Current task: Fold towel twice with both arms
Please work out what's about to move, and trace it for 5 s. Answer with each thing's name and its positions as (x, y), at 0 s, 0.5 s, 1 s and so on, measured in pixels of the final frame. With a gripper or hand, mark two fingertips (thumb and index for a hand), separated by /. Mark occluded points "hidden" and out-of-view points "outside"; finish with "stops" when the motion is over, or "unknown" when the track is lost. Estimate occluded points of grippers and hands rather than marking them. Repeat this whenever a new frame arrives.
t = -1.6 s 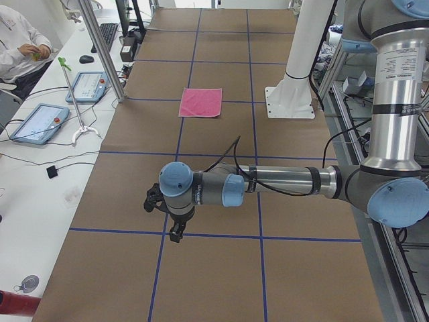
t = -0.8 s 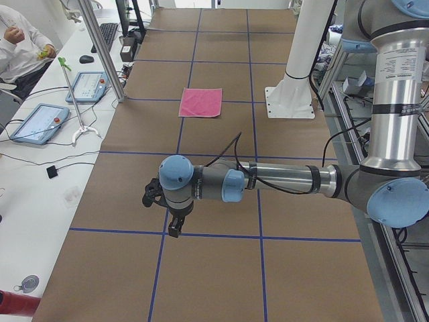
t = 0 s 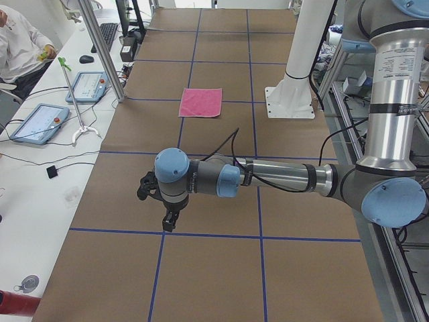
hand on the left: (5, 15)/(6, 18) (16, 28)/(18, 31) (27, 40)/(30, 44) (36, 50)/(39, 54) stops
hand on the right: (45, 51)/(46, 57) (43, 51)/(44, 57) (42, 51)/(42, 58) (41, 51)/(41, 58) (42, 51)/(42, 57) (41, 51)/(41, 57) (41, 51)/(41, 57) (32, 38)/(30, 41) (19, 19)/(16, 18) (12, 6)/(7, 2) (17, 5)/(13, 1)
robot's left gripper: (170, 224)/(181, 201) (166, 213)/(178, 191) (170, 191)/(178, 170) (178, 168)/(179, 148) (187, 148)/(184, 130) (201, 129)/(196, 113) (210, 119)/(203, 104) (211, 117)/(204, 103) (216, 116)/(209, 104) (218, 115)/(214, 107) (218, 116)/(215, 110)
robot's right gripper: (216, 3)/outside (214, 4)/outside (207, 14)/(207, 10) (202, 24)/(204, 22) (202, 33)/(208, 32) (207, 45)/(215, 45) (214, 56)/(222, 57) (216, 60)/(224, 61) stops

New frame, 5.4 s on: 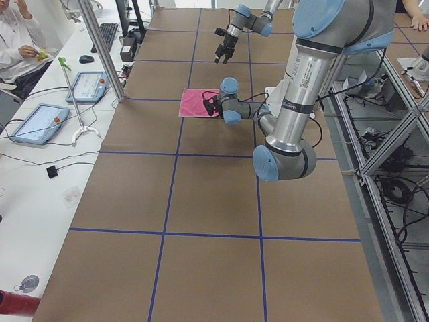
robot's right gripper: (217, 63)/(225, 64) (217, 63)/(225, 64) (216, 70)/(223, 70) (214, 80)/(222, 79) (214, 87)/(220, 86) (217, 88)/(223, 87) (219, 89)/(225, 87) (220, 90)/(225, 89) stops

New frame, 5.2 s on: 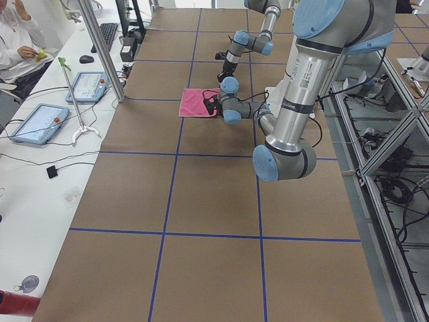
hand on the right: (16, 5)/(12, 1) (17, 4)/(13, 1) (17, 4)/(14, 1) (34, 33)/(37, 36) (39, 45)/(43, 50) (39, 48)/(40, 53) (39, 49)/(38, 55) (40, 48)/(40, 54) (41, 47)/(43, 53) (24, 25)/(23, 27) (9, 4)/(4, 1)
robot's left gripper: (218, 112)/(218, 111) (220, 107)/(220, 107) (223, 103)/(223, 103) (220, 104)/(220, 104) (210, 102)/(210, 101) (205, 101)/(205, 101) (203, 104)/(203, 104) (202, 105)/(202, 105) (201, 105)/(201, 105) (198, 106)/(198, 105) (195, 108)/(194, 105)
robot's right gripper: (222, 87)/(222, 87) (223, 81)/(223, 81) (226, 75)/(226, 75) (220, 75)/(220, 75) (215, 74)/(215, 74) (210, 73)/(210, 73) (206, 76)/(206, 76) (203, 78)/(203, 78) (202, 78)/(202, 78) (202, 79)/(202, 79) (197, 79)/(200, 78)

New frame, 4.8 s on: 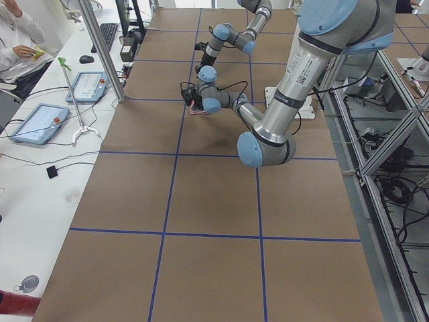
hand on the right: (8, 5)/(3, 1) (9, 4)/(5, 1) (11, 5)/(7, 2) (14, 6)/(10, 4) (18, 12)/(15, 11) (33, 38)/(32, 42) (40, 50)/(40, 56) stops
robot's left gripper: (197, 106)/(197, 106) (193, 110)/(189, 103) (193, 109)/(189, 100) (200, 109)/(193, 96) (208, 112)/(201, 99) (208, 113)/(203, 103) (208, 112)/(204, 105) (208, 112)/(204, 105) (208, 113)/(205, 106) stops
robot's right gripper: (201, 79)/(201, 79) (194, 78)/(199, 77) (190, 74)/(198, 72) (187, 67)/(194, 62) (186, 59)/(191, 53) (186, 55)/(190, 49) stops

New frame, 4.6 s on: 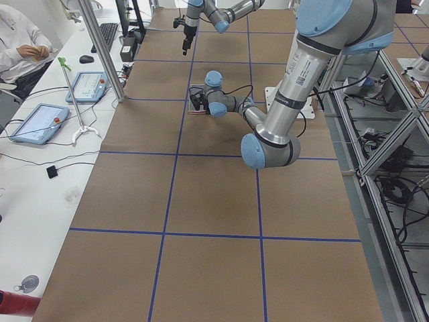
hand on the left: (37, 49)/(40, 53) (36, 49)/(39, 53) (34, 49)/(38, 53) (33, 49)/(37, 52) (33, 48)/(36, 52) (32, 47)/(35, 51) (24, 37)/(27, 41) (14, 25)/(16, 29) (5, 15)/(7, 19) (17, 29)/(20, 33) (28, 43)/(32, 47)
robot's left gripper: (208, 112)/(205, 108) (208, 112)/(206, 109) (208, 113)/(206, 109) (208, 113)/(206, 109) (208, 112)/(206, 109) (208, 111)/(207, 110) (207, 109)/(207, 108) (207, 104)/(207, 104) (206, 98)/(206, 98) (204, 89)/(204, 89) (200, 80)/(200, 80)
robot's right gripper: (186, 55)/(190, 49) (186, 55)/(190, 49) (186, 55)/(190, 49) (186, 55)/(190, 49) (186, 55)/(190, 49) (186, 55)/(190, 49) (186, 55)/(190, 49) (186, 54)/(190, 48) (185, 53)/(189, 47) (183, 50)/(187, 44) (183, 46)/(187, 40)

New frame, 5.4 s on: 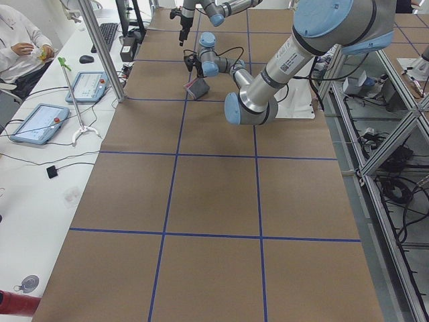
hand on the left: (30, 45)/(34, 48) (31, 47)/(35, 50) (32, 48)/(36, 51) (33, 48)/(36, 51) (33, 47)/(36, 51) (32, 47)/(35, 50) (33, 48)/(36, 51) (34, 50)/(37, 53) (34, 52)/(37, 56) stops
robot's left gripper: (199, 75)/(198, 75) (199, 73)/(199, 73) (199, 74)/(199, 74) (201, 76)/(198, 68) (197, 75)/(195, 64) (187, 93)/(190, 82) (167, 126)/(175, 115) (156, 168)/(167, 154) (155, 217)/(167, 197) (169, 238)/(179, 215) (174, 238)/(183, 214)
robot's right gripper: (183, 46)/(187, 40) (183, 46)/(187, 40) (183, 46)/(187, 40) (183, 46)/(187, 40) (182, 40)/(184, 34) (183, 29)/(183, 22) (189, 19)/(189, 12) (197, 10)/(196, 4) outside stops

